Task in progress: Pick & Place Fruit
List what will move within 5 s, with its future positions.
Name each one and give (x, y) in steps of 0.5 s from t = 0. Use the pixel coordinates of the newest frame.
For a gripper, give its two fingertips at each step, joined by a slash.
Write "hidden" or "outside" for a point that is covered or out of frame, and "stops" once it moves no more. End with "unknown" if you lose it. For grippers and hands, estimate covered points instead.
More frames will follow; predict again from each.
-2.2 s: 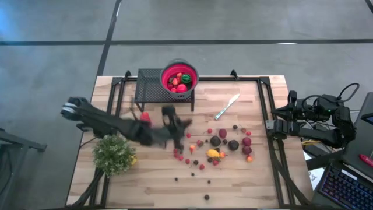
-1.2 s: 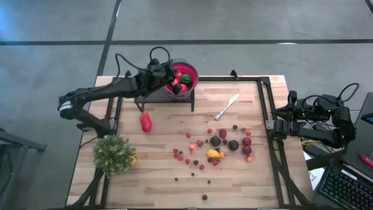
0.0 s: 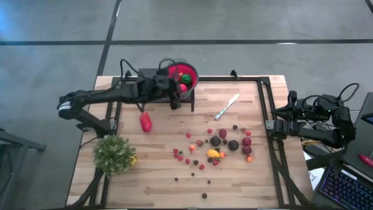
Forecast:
robot's left gripper: (180, 80)/(183, 87) (185, 112)/(185, 120) (181, 138)/(179, 146) (181, 155)/(178, 163) (181, 167)/(178, 173) (180, 177)/(176, 183) (180, 181)/(177, 185) (177, 180)/(176, 183) (180, 180)/(179, 182) (192, 156)/(192, 158) (184, 99)/(185, 102)

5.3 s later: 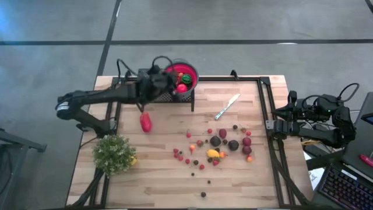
robot's left gripper: (176, 76)/(177, 77) (168, 71)/(170, 72) (167, 70)/(170, 73) (173, 76)/(177, 81) (183, 98)/(185, 104) (187, 131)/(186, 137) (188, 143)/(186, 151) (188, 143)/(188, 151) (184, 144)/(186, 149) (183, 146)/(185, 151) (182, 147)/(184, 151)

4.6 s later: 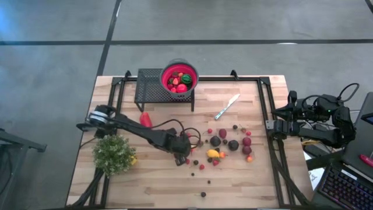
robot's left gripper: (183, 146)/(185, 151) (182, 148)/(184, 151) (183, 150)/(183, 150) (186, 146)/(186, 146) (190, 110)/(190, 110) (185, 80)/(185, 80) (178, 69)/(178, 70) (176, 70)/(176, 70) (177, 73)/(180, 76) (188, 88)/(190, 94) (192, 121)/(193, 126)

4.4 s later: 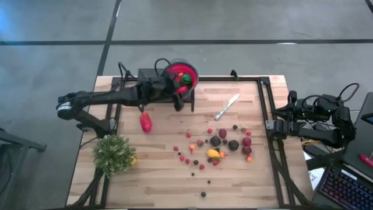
robot's left gripper: (185, 82)/(188, 88) (191, 113)/(192, 118) (195, 141)/(194, 146) (196, 148)/(196, 153) (197, 153)/(197, 157) (199, 158)/(198, 162) (202, 156)/(201, 164) (198, 152)/(197, 160) (192, 158)/(191, 164) (190, 166)/(189, 171) (193, 169)/(192, 175)

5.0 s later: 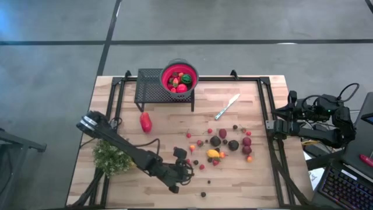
red raspberry: hidden hidden hidden hidden hidden hidden hidden hidden hidden (188, 138) (197, 107)
robot's left gripper: (193, 169)/(192, 175) (188, 159)/(188, 164) (184, 149)/(185, 157) (181, 140)/(181, 149) (180, 144)/(180, 152) (179, 145)/(178, 152) (179, 146)/(179, 152) (179, 147)/(179, 151) (181, 147)/(180, 151) (191, 137)/(191, 141) (197, 103)/(198, 107)

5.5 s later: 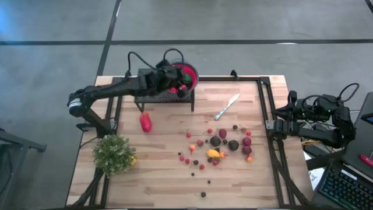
robot's left gripper: (181, 71)/(184, 74) (174, 65)/(180, 71) (188, 91)/(190, 101) (188, 128)/(185, 138) (187, 142)/(183, 151) (186, 148)/(182, 155) (184, 150)/(181, 157) (183, 153)/(180, 158) (182, 155)/(181, 157) (184, 151)/(183, 153) (192, 115)/(192, 118)

